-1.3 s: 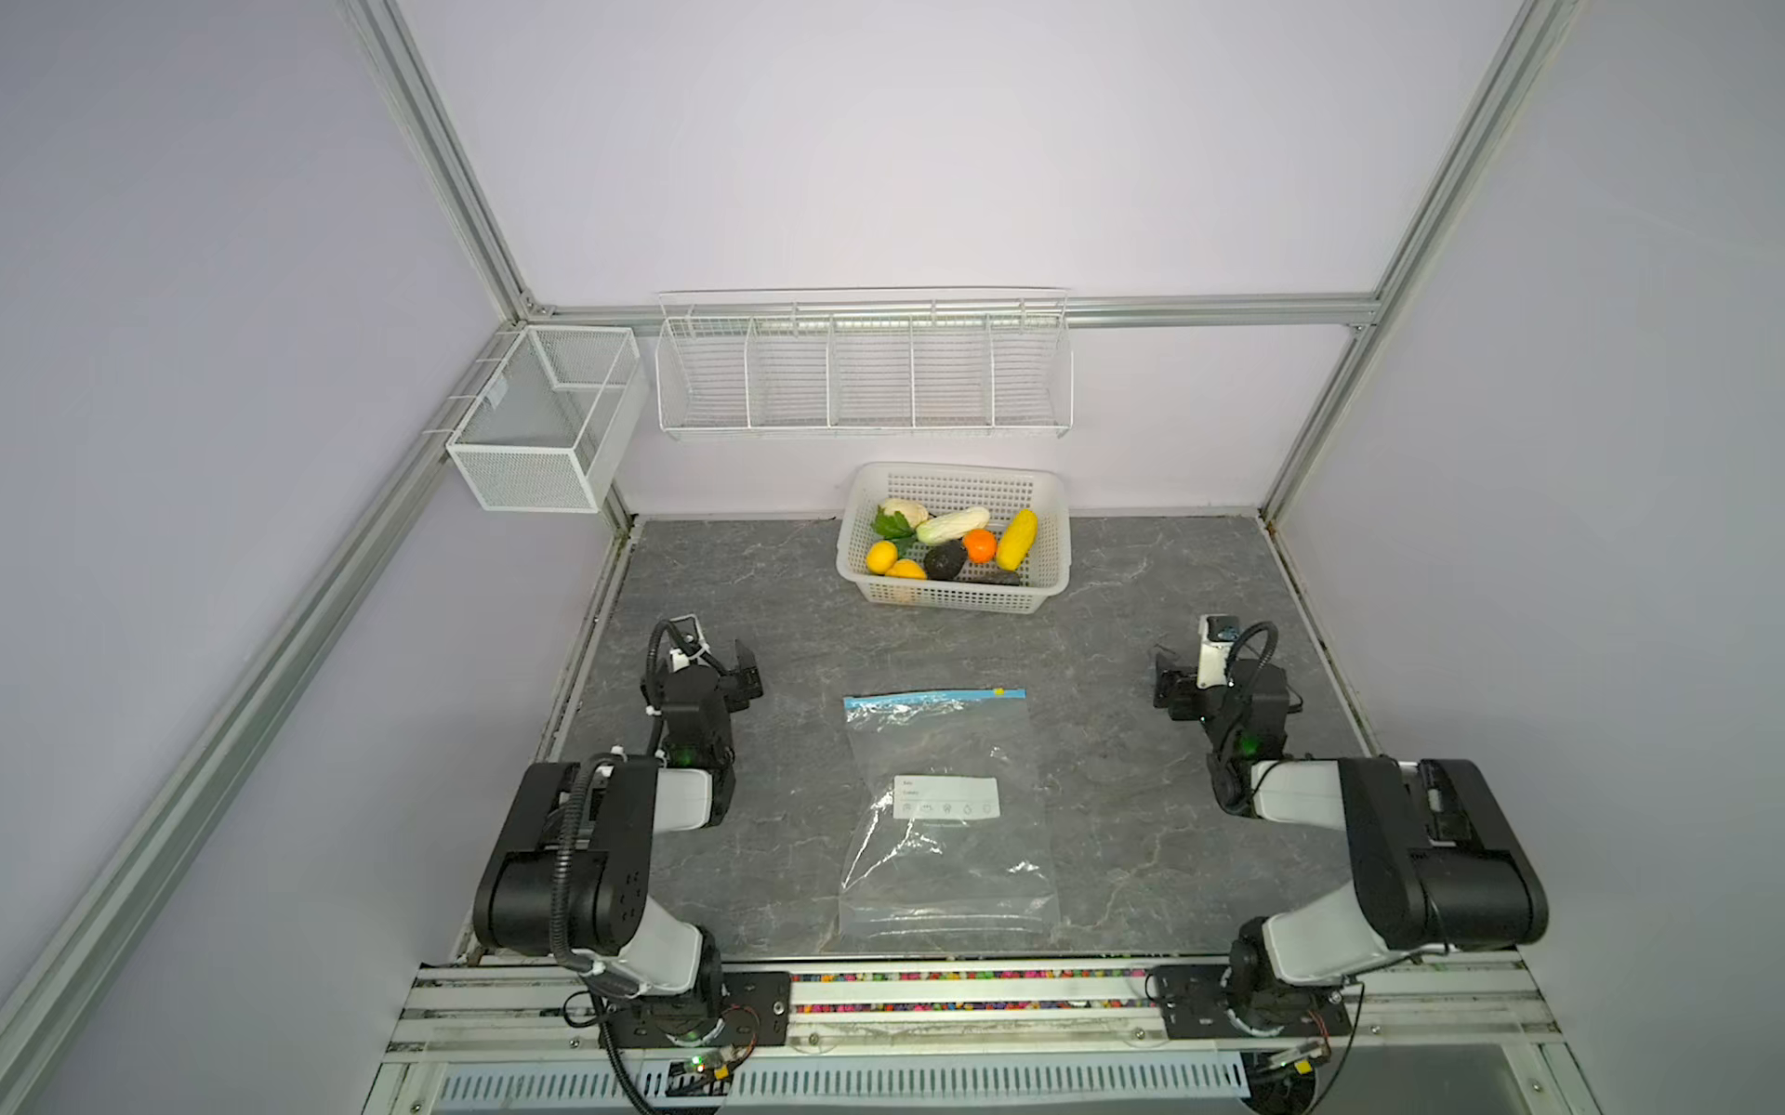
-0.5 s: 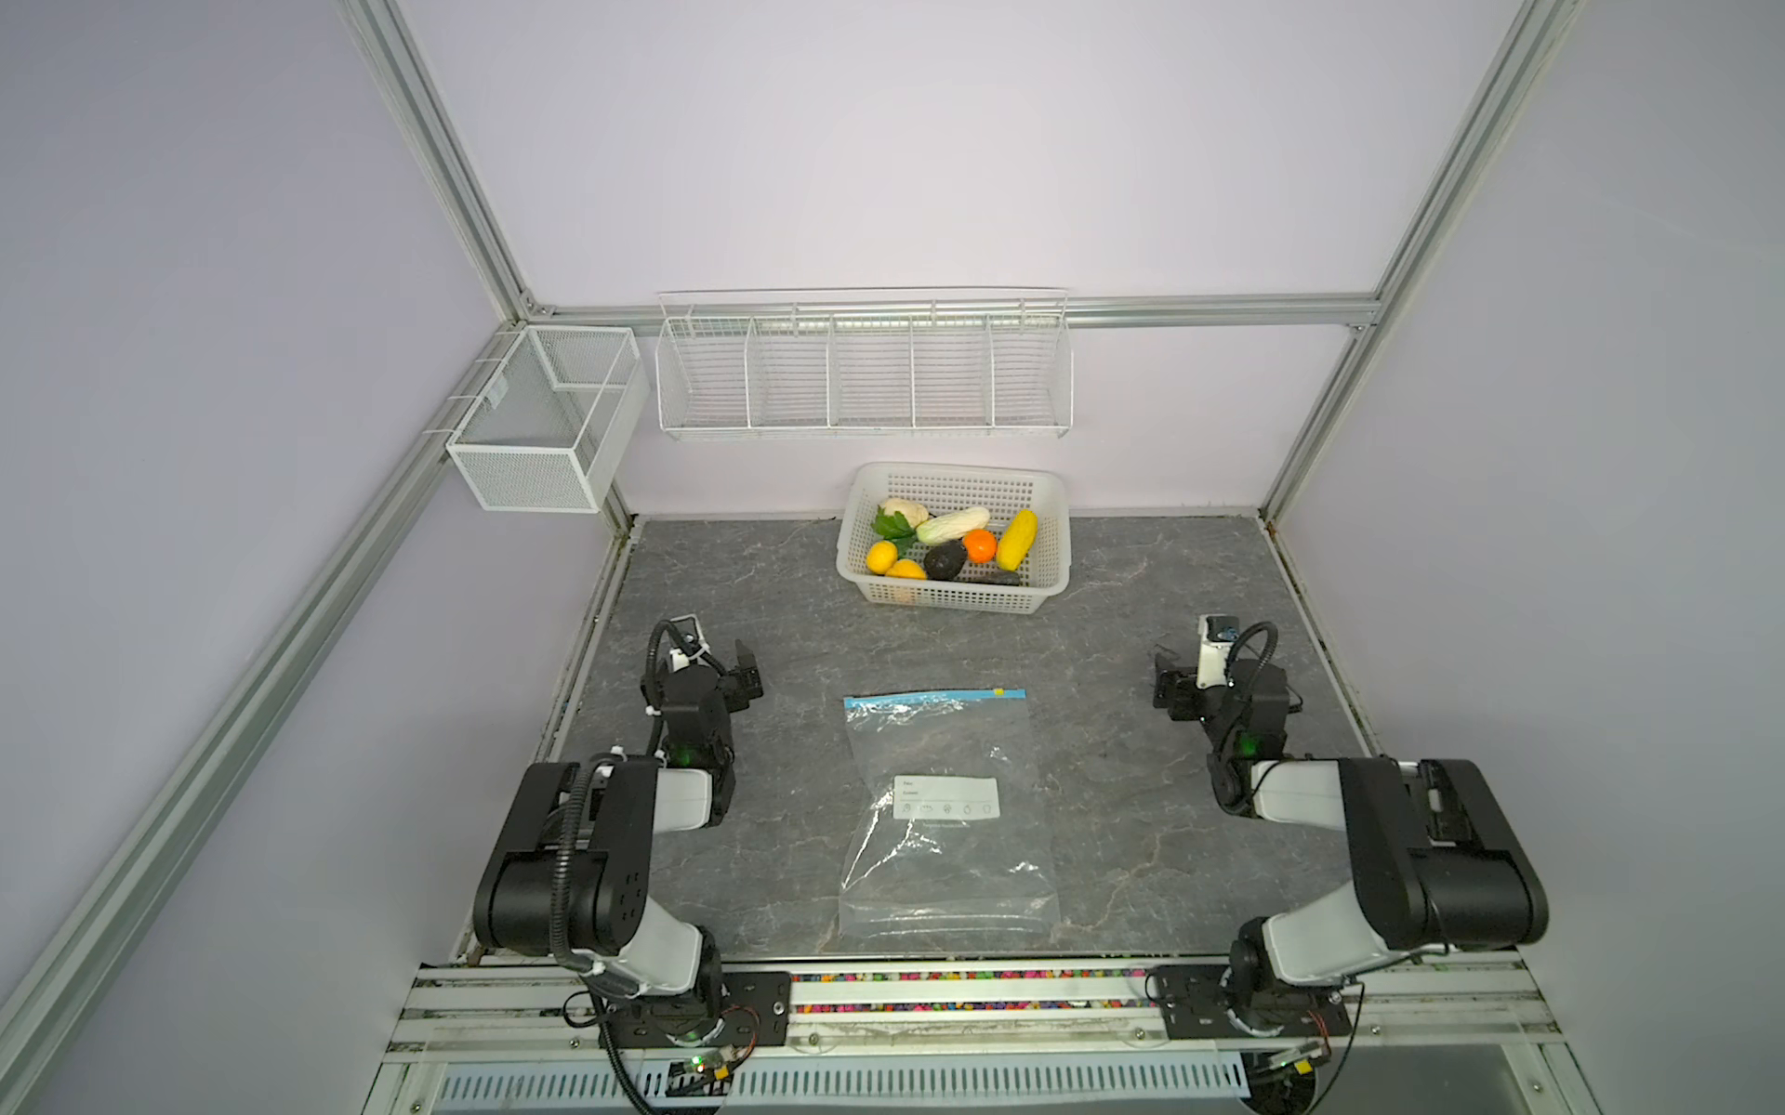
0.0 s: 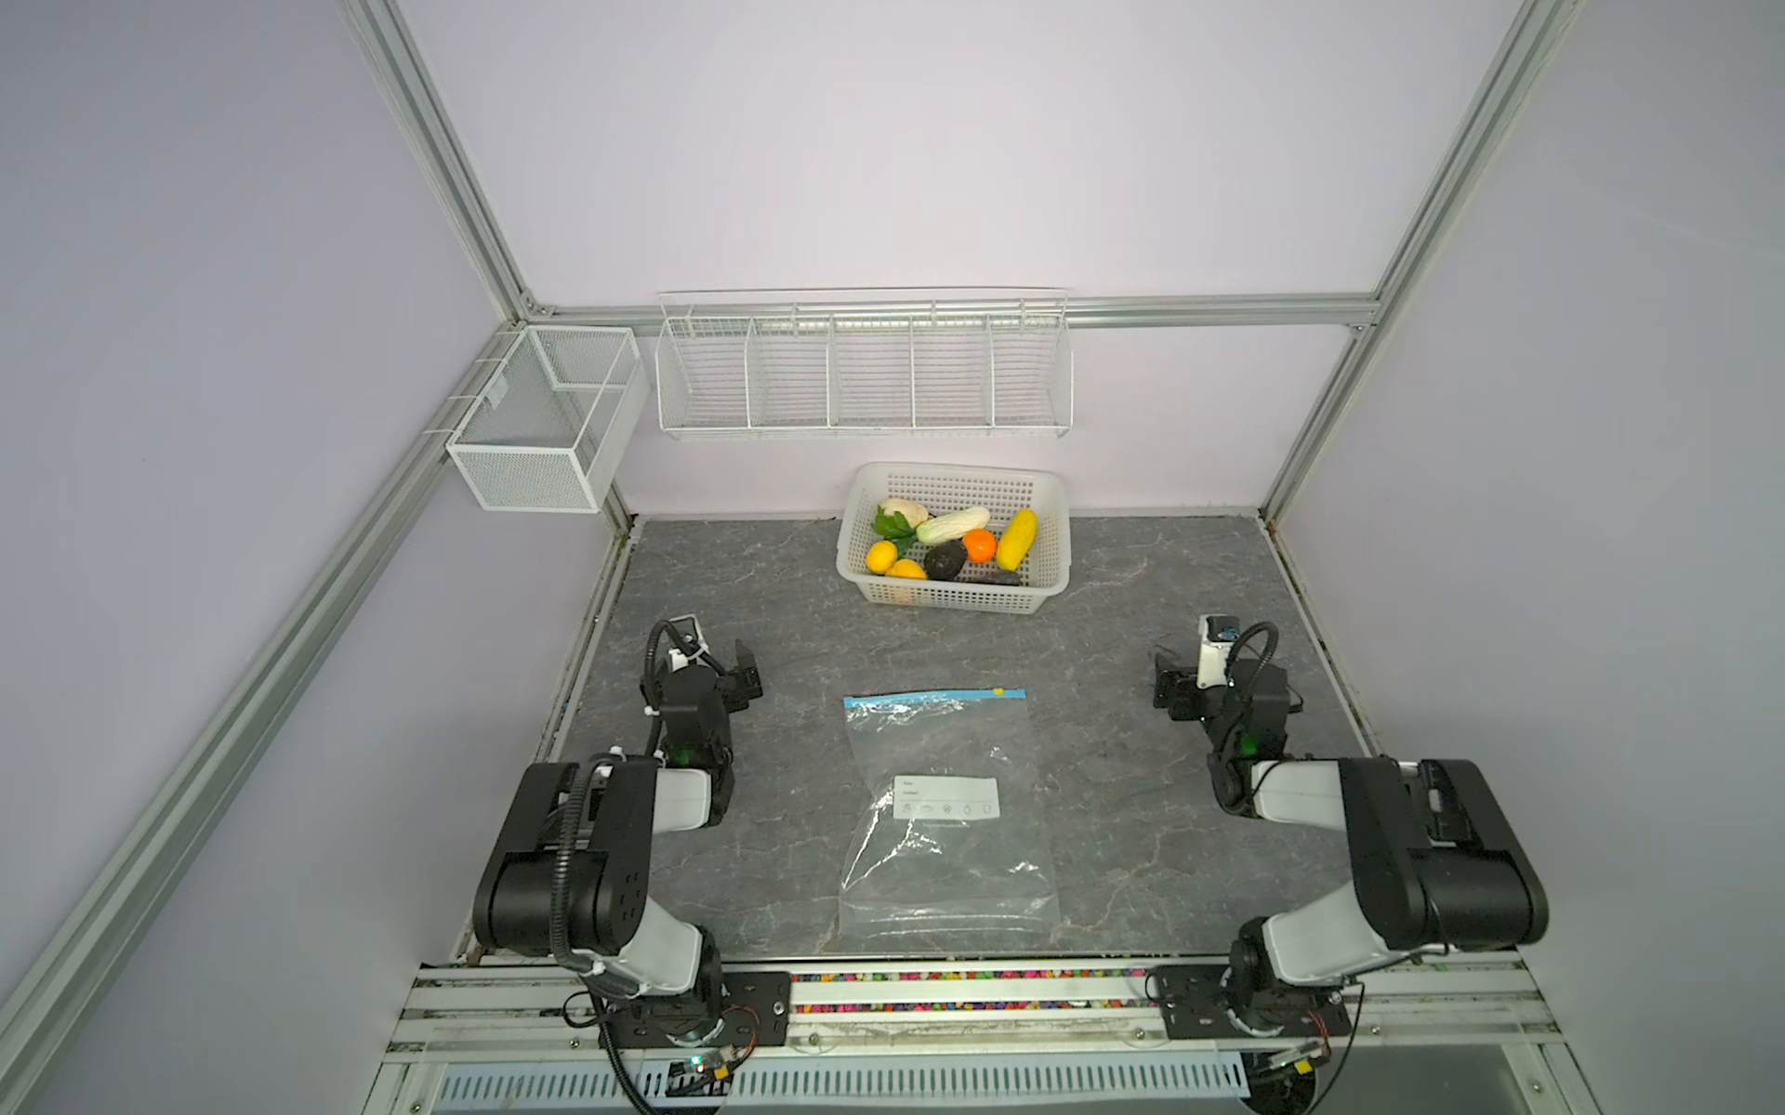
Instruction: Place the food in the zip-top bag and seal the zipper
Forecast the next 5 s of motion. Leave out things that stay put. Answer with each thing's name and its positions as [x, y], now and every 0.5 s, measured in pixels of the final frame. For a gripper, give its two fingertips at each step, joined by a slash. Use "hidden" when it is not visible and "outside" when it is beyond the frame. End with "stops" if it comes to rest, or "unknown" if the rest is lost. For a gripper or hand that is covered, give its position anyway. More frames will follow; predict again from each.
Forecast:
clear zip-top bag with blue zipper: [946, 808] [946, 808] [946, 808] [946, 808] [946, 808] [946, 808] [946, 808] [946, 808] [925, 800] [901, 789] [895, 789]
robot's left gripper: [670, 660]/[738, 645] [671, 660]/[738, 645] [671, 660]/[738, 645] [671, 660]/[738, 645] [673, 653]/[740, 641] [767, 642]/[828, 633] [812, 732]/[860, 710] [837, 764]/[877, 737] [858, 756]/[891, 730] [844, 731]/[886, 706] [839, 717]/[884, 694]
robot's right gripper: [1158, 658]/[1217, 657] [1158, 658]/[1217, 657] [1158, 658]/[1217, 657] [1158, 658]/[1217, 657] [1165, 650]/[1226, 650] [1075, 674]/[1131, 674] [1023, 765]/[1069, 762] [1005, 832]/[1051, 827] [984, 836]/[1027, 828] [952, 848]/[993, 832] [940, 864]/[981, 841]

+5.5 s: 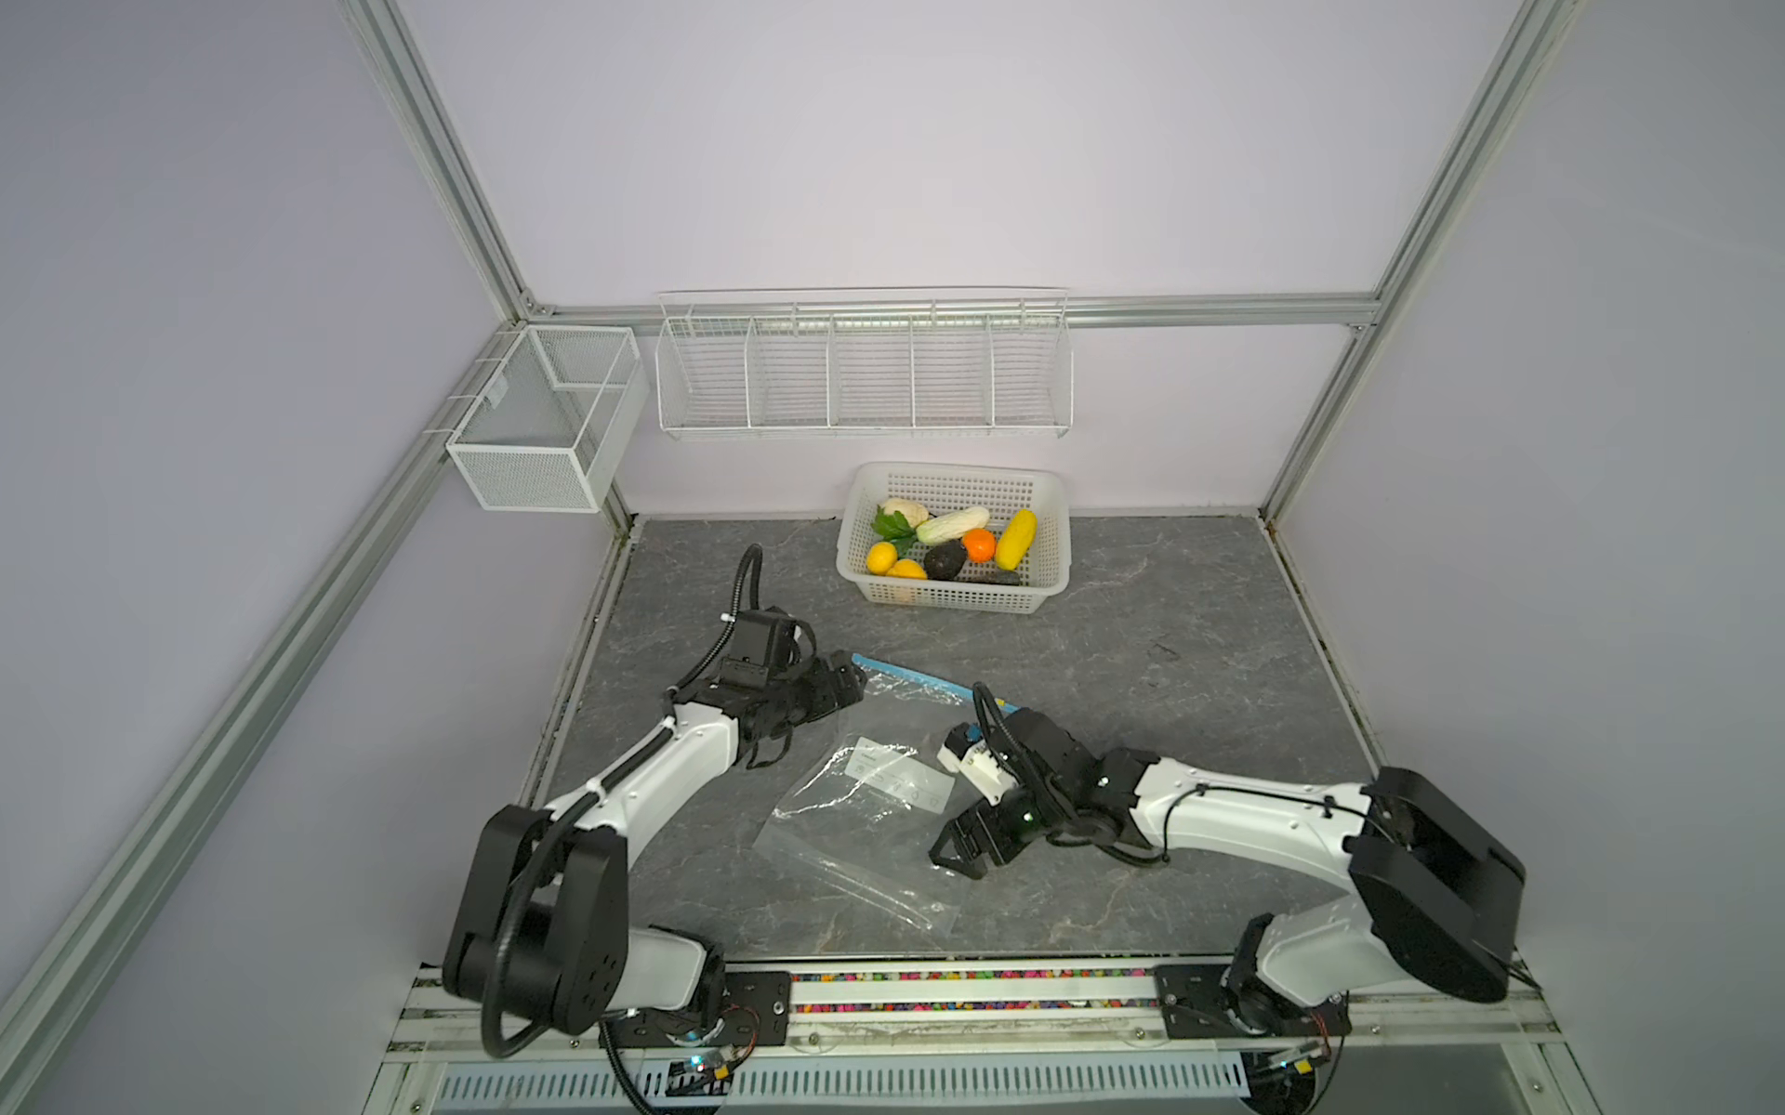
clear zip-top bag with blue zipper: [892, 789] [892, 789] [892, 789] [890, 792] [862, 789] [827, 784] stops
robot's left gripper: [811, 705]/[864, 680] [844, 773]/[896, 749] [839, 810]/[891, 782] [815, 812]/[870, 781] [796, 780]/[851, 750] [794, 756]/[849, 726] [816, 725]/[866, 706] [877, 741]/[922, 723] [865, 761]/[905, 740] stops
robot's right gripper: [933, 856]/[974, 825] [951, 715]/[1002, 692] [963, 709]/[1012, 687] [956, 727]/[1000, 708] [948, 745]/[987, 731] [930, 792]/[966, 778] [954, 769]/[978, 764] [949, 755]/[963, 751] [943, 756]/[951, 754] [938, 764]/[944, 763] [931, 770]/[935, 769]

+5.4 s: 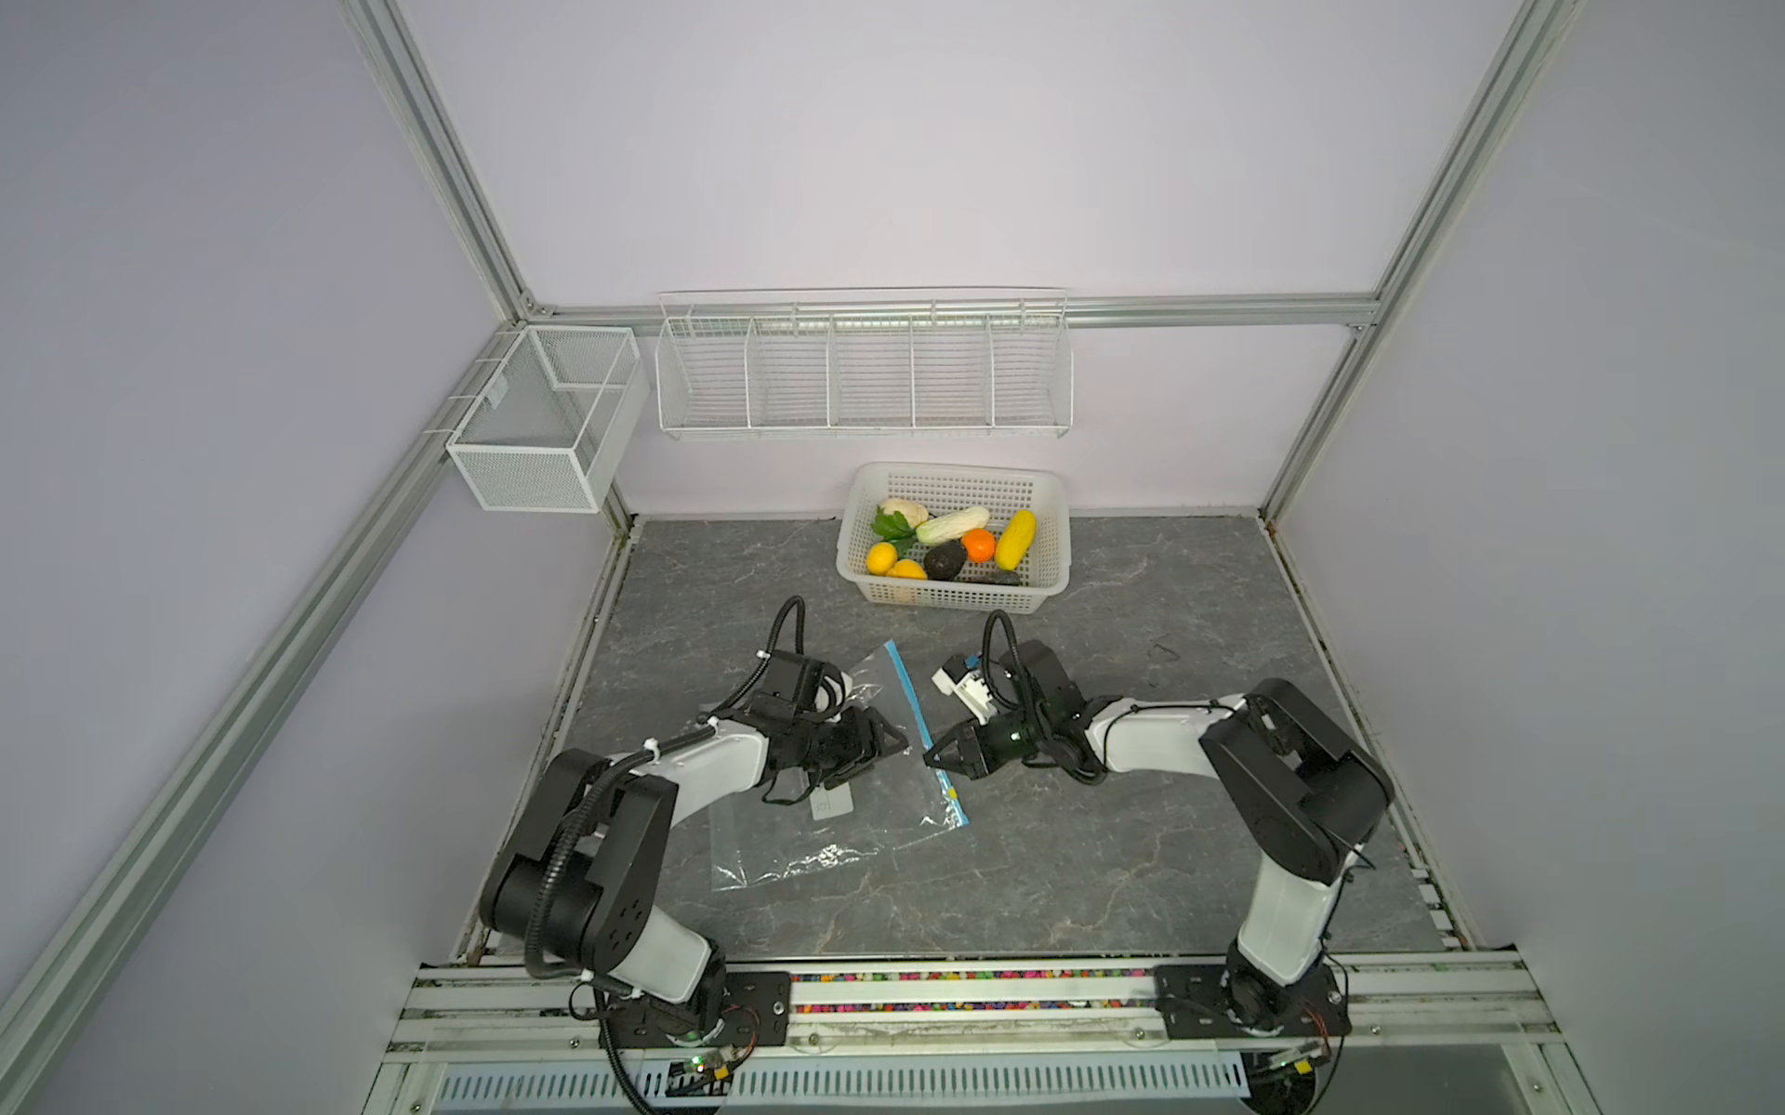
clear zip-top bag with blue zipper: [817, 767] [808, 747] [799, 745] [797, 744] [798, 747] [799, 751] [800, 753] [801, 753] [803, 753] [803, 753] [800, 727]
robot's left gripper: [874, 765]/[905, 745] [859, 722]/[892, 703] [854, 728]/[887, 710] [873, 727]/[889, 719] [811, 755]/[826, 745] [808, 775]/[821, 766] [809, 769]/[820, 760] [810, 769]/[821, 760] [811, 769]/[822, 760] [812, 768]/[822, 758] [802, 760]/[824, 740]
robot's right gripper: [925, 762]/[926, 761] [905, 751]/[907, 750] [893, 760]/[896, 757] [887, 758]/[891, 755] [886, 764]/[893, 757] [908, 731]/[924, 727] [905, 741]/[916, 741] [903, 754]/[911, 755] [896, 777]/[903, 777] [901, 788]/[904, 787] [881, 753]/[882, 753]

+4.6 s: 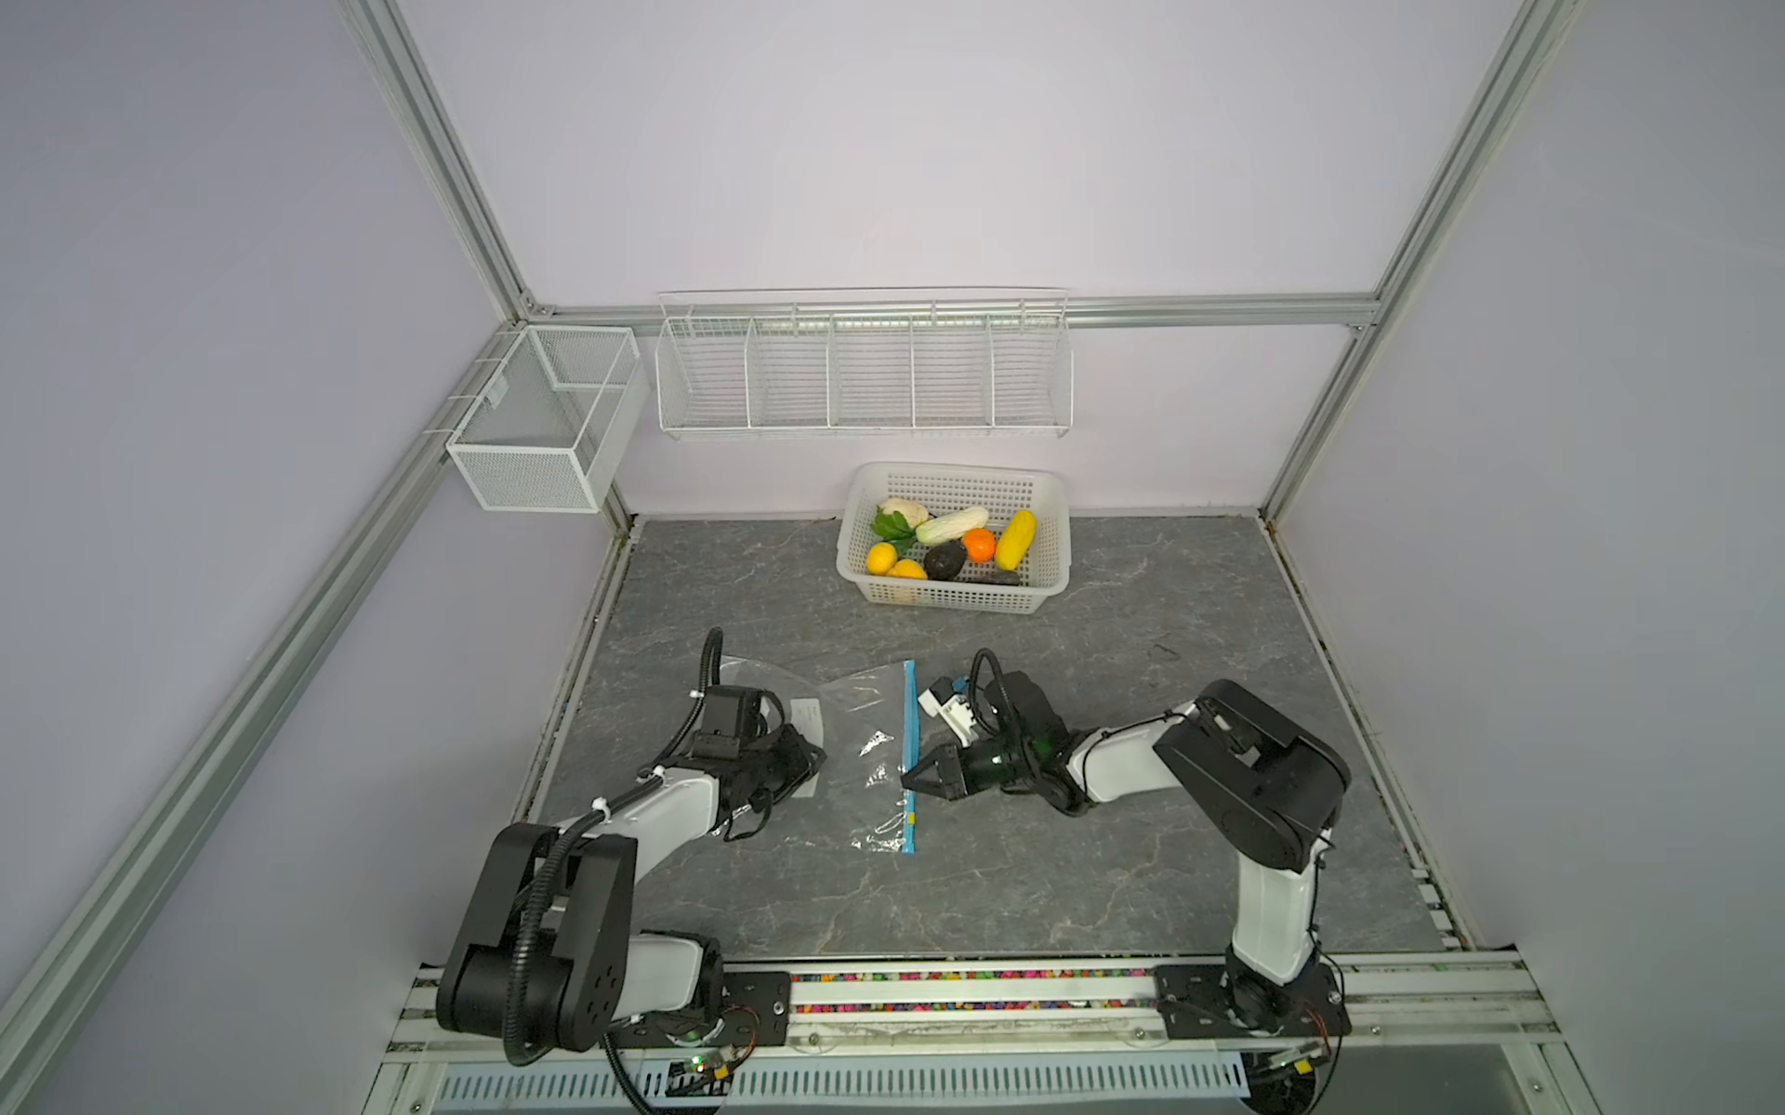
clear zip-top bag with blue zipper: [803, 753] [798, 718] stops
robot's left gripper: [811, 769]/[823, 758] [806, 749]/[832, 730] [850, 718]/[883, 708] [858, 727]/[888, 720] [872, 724]/[879, 722] [867, 717]/[867, 717] [867, 712]/[867, 712] [868, 707]/[868, 706] [868, 701]/[869, 701] stops
robot's right gripper: [902, 784]/[903, 783] [877, 748]/[878, 747] [875, 754]/[876, 753] [872, 751]/[872, 750] [870, 754]/[873, 751] [887, 723]/[906, 716] [890, 732]/[917, 731] [890, 713]/[912, 718] [883, 715]/[903, 720] [874, 726]/[887, 729] [881, 729]/[883, 730]

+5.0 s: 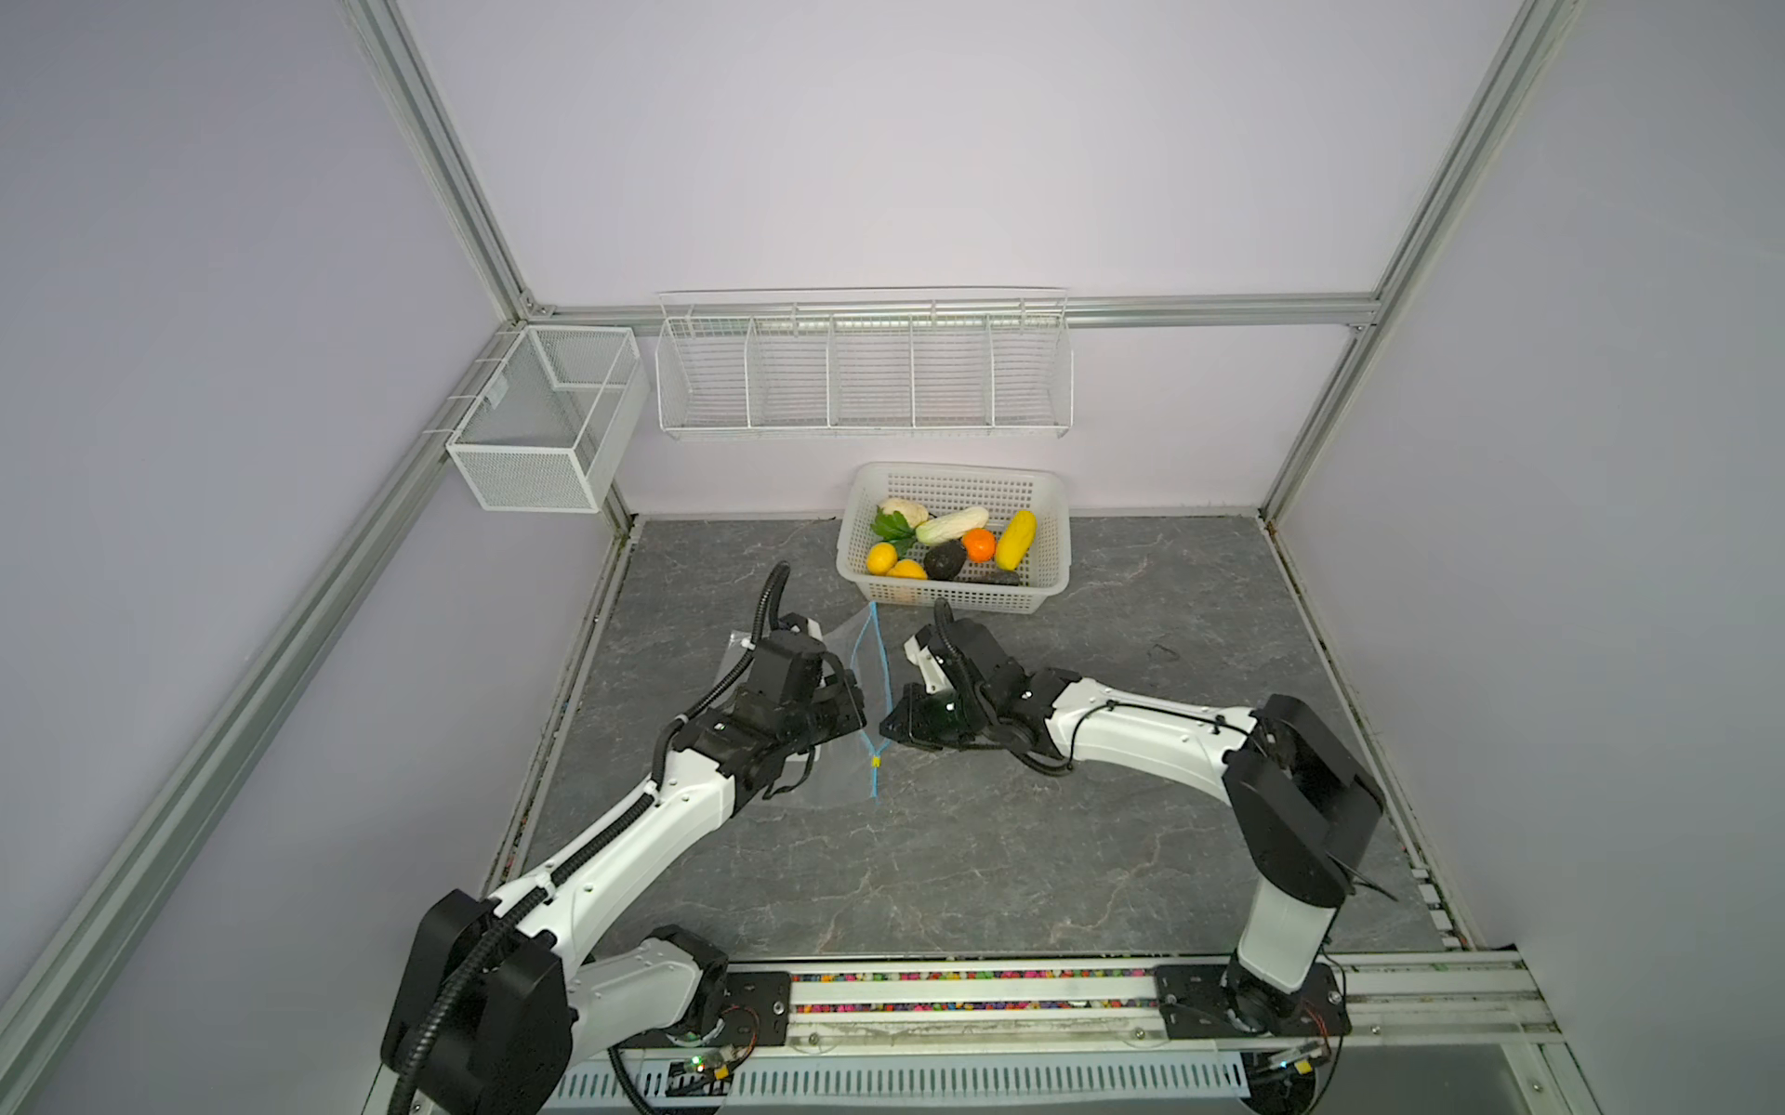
white plastic basket: [954, 538] [954, 538] [954, 538] [954, 538] [954, 538] [954, 538] [963, 546] [982, 566] [1010, 588] stops
yellow lemon: [881, 557] [881, 557] [881, 557] [881, 557] [881, 557] [881, 557] [889, 565] [906, 583] [932, 608] stops
yellow-orange fruit: [906, 571] [906, 571] [906, 571] [906, 571] [906, 571] [906, 571] [913, 580] [929, 599] [954, 624] stops
cauliflower with green leaves: [901, 521] [901, 521] [901, 521] [901, 521] [901, 521] [901, 521] [911, 529] [934, 546] [959, 569] stops
white radish: [951, 524] [951, 524] [951, 524] [951, 524] [951, 524] [951, 524] [962, 533] [985, 552] [1012, 577] [1019, 586] hidden
dark avocado: [943, 560] [943, 560] [943, 560] [943, 560] [943, 560] [943, 560] [952, 569] [971, 588] [999, 613] [1003, 625] [1004, 627]
round orange fruit: [979, 544] [979, 544] [979, 544] [979, 544] [979, 544] [979, 544] [989, 554] [1010, 577] [1038, 602] stops
yellow corn cob: [1018, 538] [1018, 538] [1018, 538] [1018, 538] hidden hidden hidden hidden [1074, 594] hidden hidden
long dark eggplant: [987, 577] [987, 577] [987, 577] [987, 577] [987, 577] [987, 577] [994, 586] [1010, 608] [1035, 636] [1039, 647] [1040, 649]
robot's left gripper: [858, 696]/[859, 696] [831, 687]/[832, 687] [820, 696]/[820, 696] [822, 703]/[822, 703] [833, 678]/[833, 678] [838, 676]/[839, 676] [836, 678]/[836, 678] [834, 678]/[834, 678] [836, 681]/[837, 681] [851, 680]/[851, 680] [855, 673]/[856, 673]
robot's right gripper: [881, 730]/[883, 730] [884, 724]/[885, 725] [883, 724]/[885, 724] [863, 702]/[885, 707] [938, 582]/[962, 585] [984, 568]/[1006, 569] [1021, 587]/[1042, 587] [1050, 610]/[1070, 609] [1087, 638]/[1109, 637] [1054, 646]/[1079, 645] [947, 620]/[973, 617]

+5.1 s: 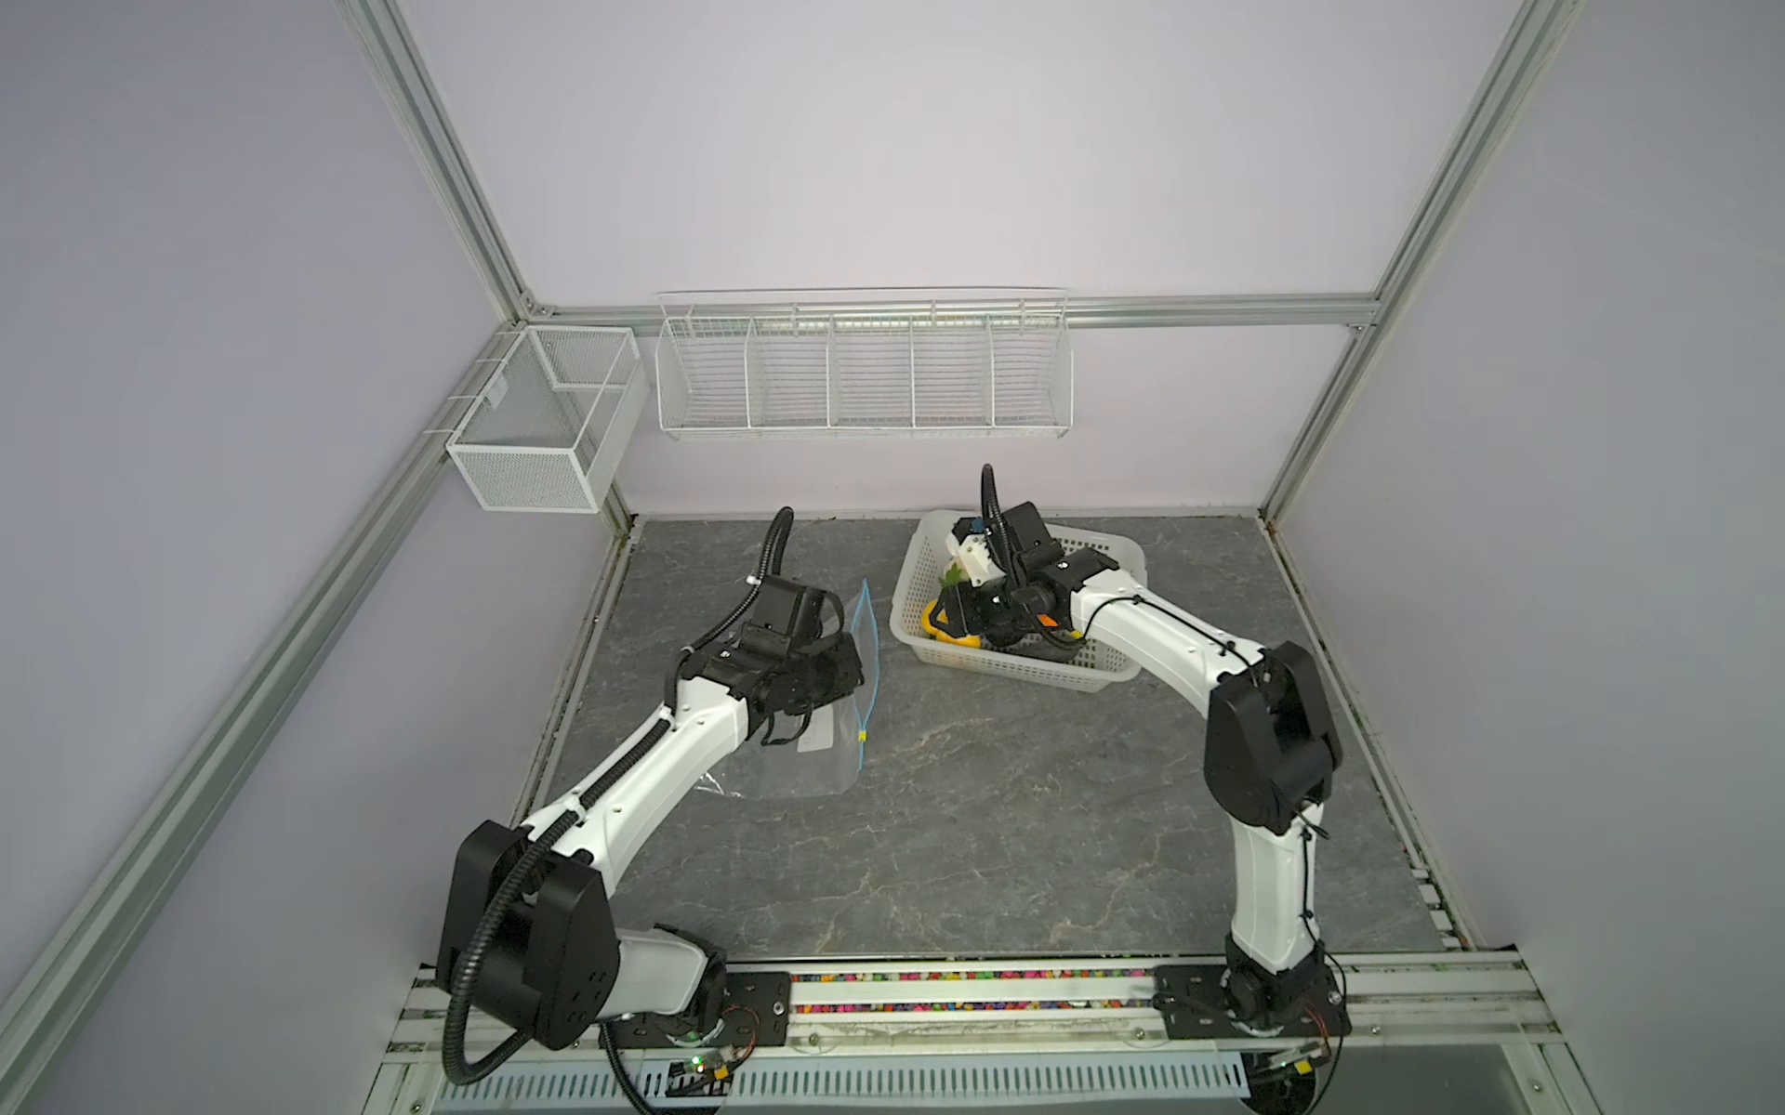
robot's right gripper: [931, 620]/[958, 616] [895, 636]/[922, 627] [897, 672]/[921, 662] [904, 675]/[928, 667] [916, 654]/[944, 649] [952, 635]/[986, 630] [959, 643]/[994, 637] [946, 651]/[980, 646] [943, 653]/[979, 648] [945, 655]/[980, 649] [985, 616]/[1022, 605]

